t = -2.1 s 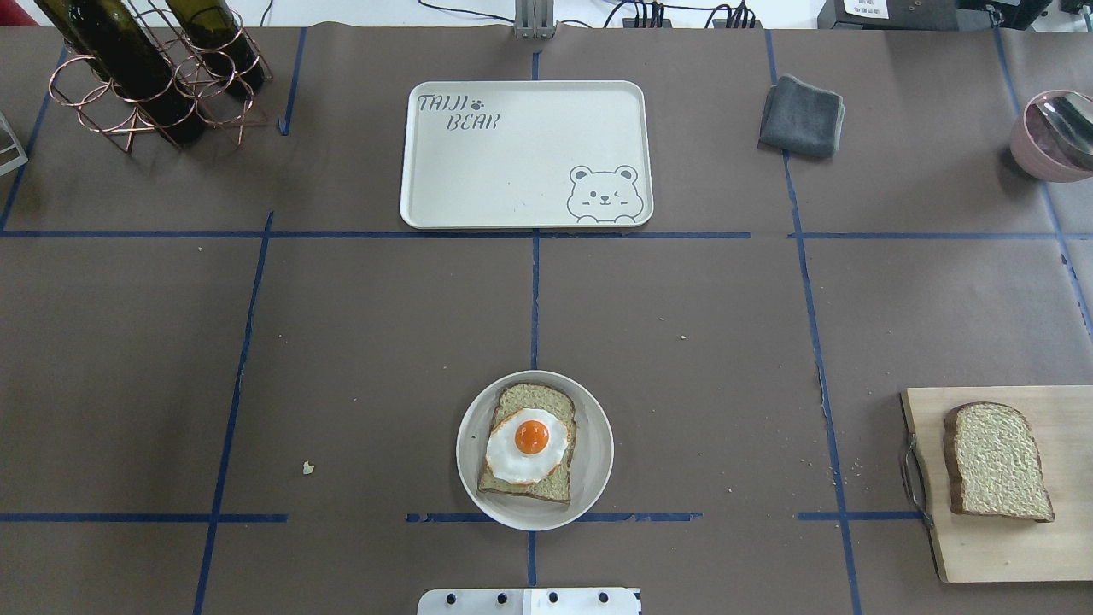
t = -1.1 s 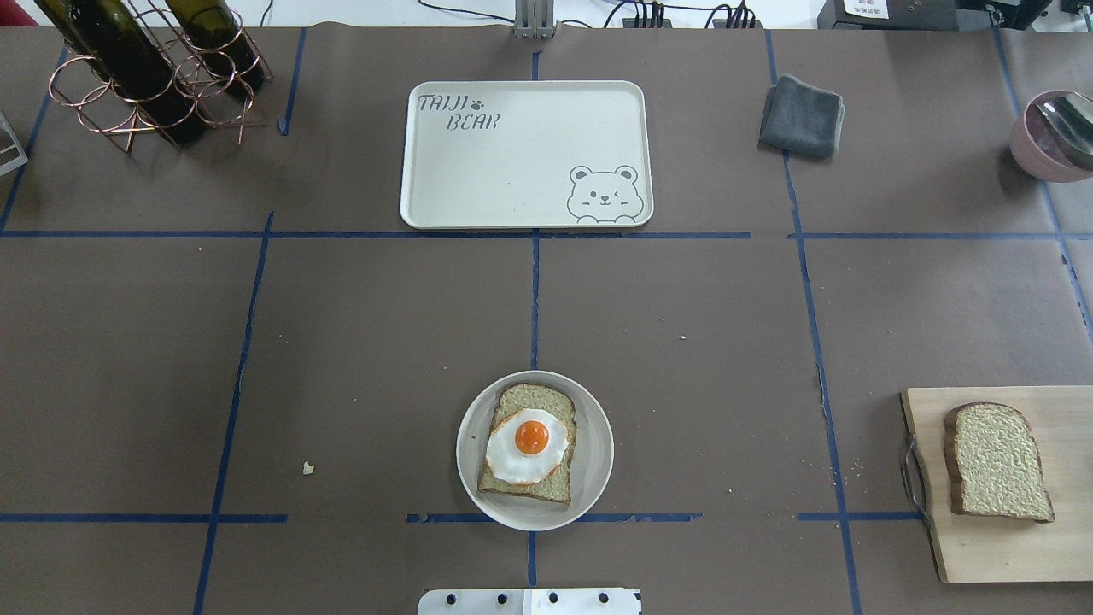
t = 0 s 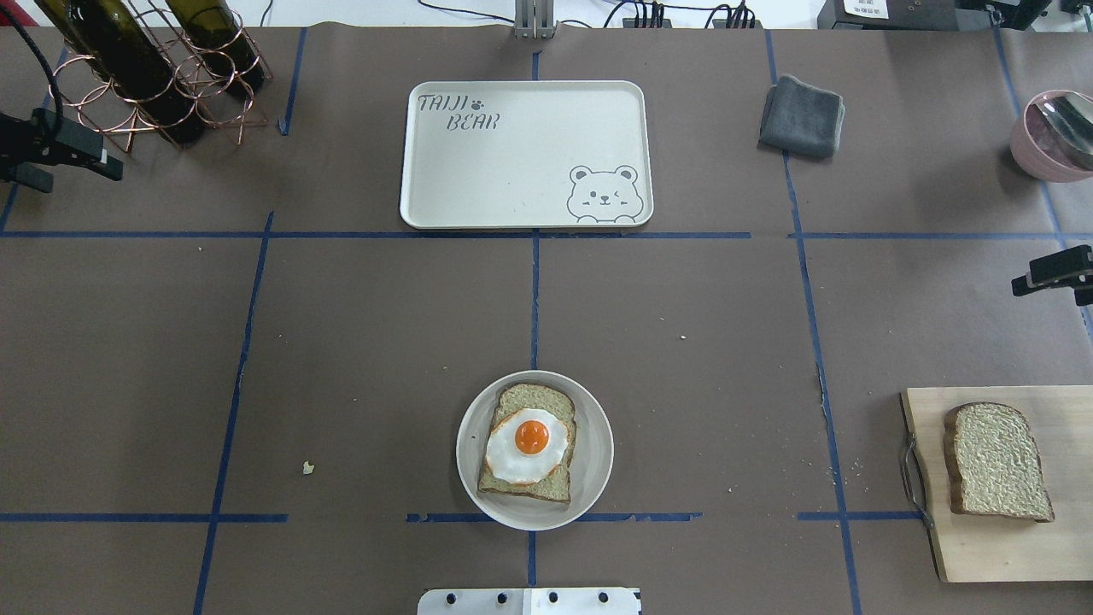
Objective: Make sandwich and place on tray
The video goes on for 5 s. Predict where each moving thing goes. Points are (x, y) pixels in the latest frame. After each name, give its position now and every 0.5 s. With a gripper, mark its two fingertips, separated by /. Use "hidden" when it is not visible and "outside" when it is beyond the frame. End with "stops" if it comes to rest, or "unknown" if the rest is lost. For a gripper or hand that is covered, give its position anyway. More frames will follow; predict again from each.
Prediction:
plain bread slice: (997, 461) (997, 461) (997, 461) (997, 461) (997, 461) (997, 461) (991, 463) (984, 464) (946, 444) (878, 401) (754, 325)
robot's left gripper: (47, 183)/(113, 173) (113, 221)/(178, 206) (122, 223)/(187, 207) (126, 224)/(191, 207) (126, 224)/(191, 207) (126, 224)/(190, 208) (125, 225)/(190, 208) (125, 224)/(190, 208) (126, 225)/(191, 209) (158, 247)/(222, 230) (196, 264)/(259, 246)
robot's right gripper: (1019, 284)/(1078, 293) (1016, 353)/(1078, 362) (1021, 405)/(1084, 413) (1010, 432)/(1068, 438) (1007, 452)/(1066, 456) (1010, 459)/(1053, 461) (1020, 461)/(1039, 462) (1022, 461)/(1028, 461) (994, 444)/(998, 444) (924, 395)/(925, 395) (794, 316)/(796, 316)

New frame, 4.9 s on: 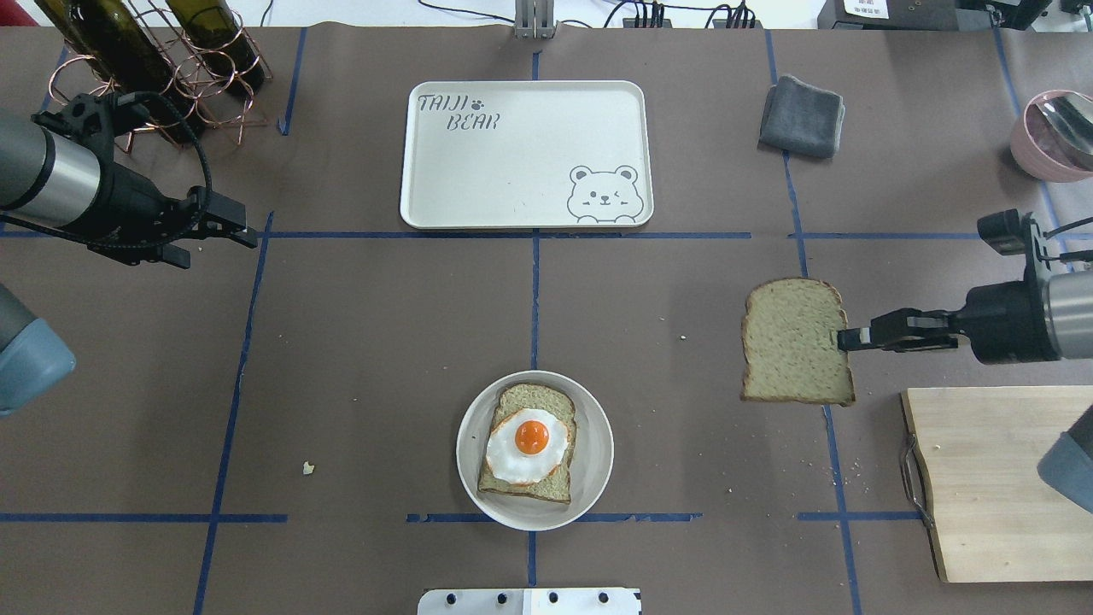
plain bread slice: (796, 342) (667, 337) (563, 406) (530, 434) stops
robot's left gripper: (190, 261)/(253, 242) (209, 266)/(271, 247) (213, 265)/(275, 246) (219, 266)/(281, 246) (247, 274)/(308, 255) (320, 321)/(382, 304) (380, 378)/(436, 364) (419, 419)/(461, 411) (434, 434)/(468, 429) (443, 451)/(472, 447) (452, 457)/(476, 453)
robot's right gripper: (835, 337)/(836, 337) (679, 313)/(680, 314) (581, 406)/(583, 406) (573, 433)/(575, 433) (568, 416)/(603, 424) (622, 368)/(685, 374) (708, 321)/(777, 315) (758, 302)/(828, 286) (762, 299)/(831, 282) stops

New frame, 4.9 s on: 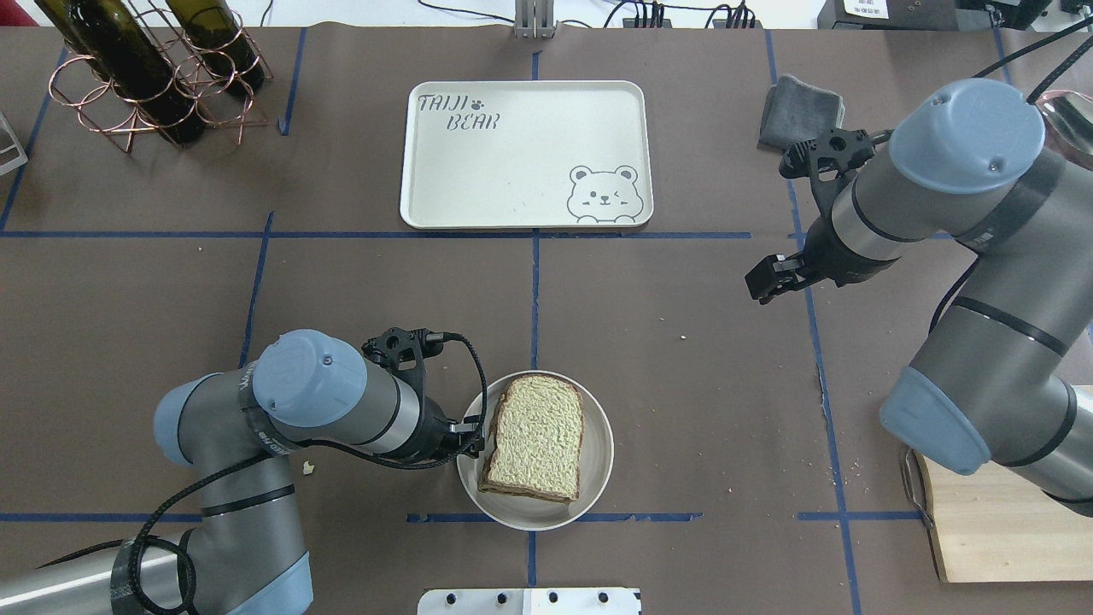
plain bread slice: (536, 437) (537, 437) (540, 436) (550, 428) (533, 357) (515, 278) (519, 215) (521, 156) (521, 118) (525, 122) (529, 128)
round white plate: (535, 449) (535, 449) (538, 449) (547, 442) (531, 374) (515, 299) (520, 237) (523, 178) (523, 138) (526, 142) (528, 147)
bread slice with egg topping: (529, 444) (530, 444) (533, 444) (542, 437) (527, 372) (512, 299) (517, 241) (521, 185) (521, 146) (524, 149) (526, 155)
fried egg: hidden hidden hidden hidden hidden hidden hidden (518, 180) (520, 141) (523, 144) (525, 150)
robot's left gripper: (449, 456)/(477, 452) (456, 457)/(474, 455) (462, 456)/(470, 455) (471, 451)/(474, 450) (474, 423)/(477, 422) (442, 329)/(445, 327) (465, 254)/(467, 252) (487, 203)/(489, 200) (491, 190)/(492, 188) (495, 192)/(496, 189) (492, 211)/(502, 194)
robot's right gripper: (764, 295)/(834, 279) (765, 293)/(835, 277) (766, 291)/(836, 275) (777, 282)/(848, 268) (818, 266)/(889, 251) (931, 250)/(1001, 227) (1039, 224)/outside outside outside stops

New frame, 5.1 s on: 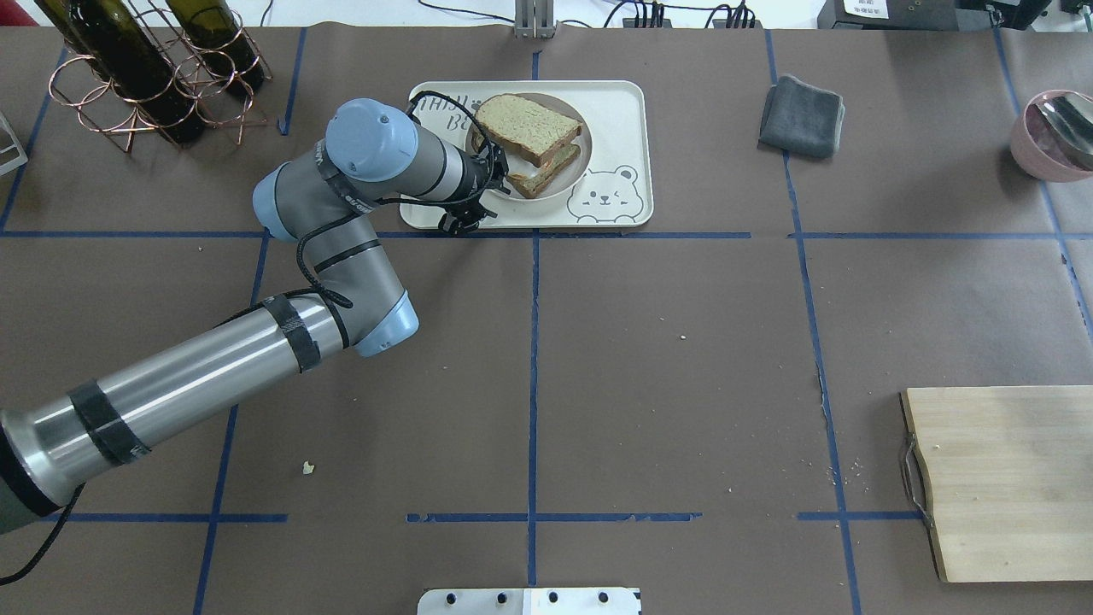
robot's left gripper: (484, 217)/(500, 190) (425, 247)/(464, 201) (308, 252)/(364, 224) (160, 224)/(223, 215) outside/(23, 202) outside outside outside stops

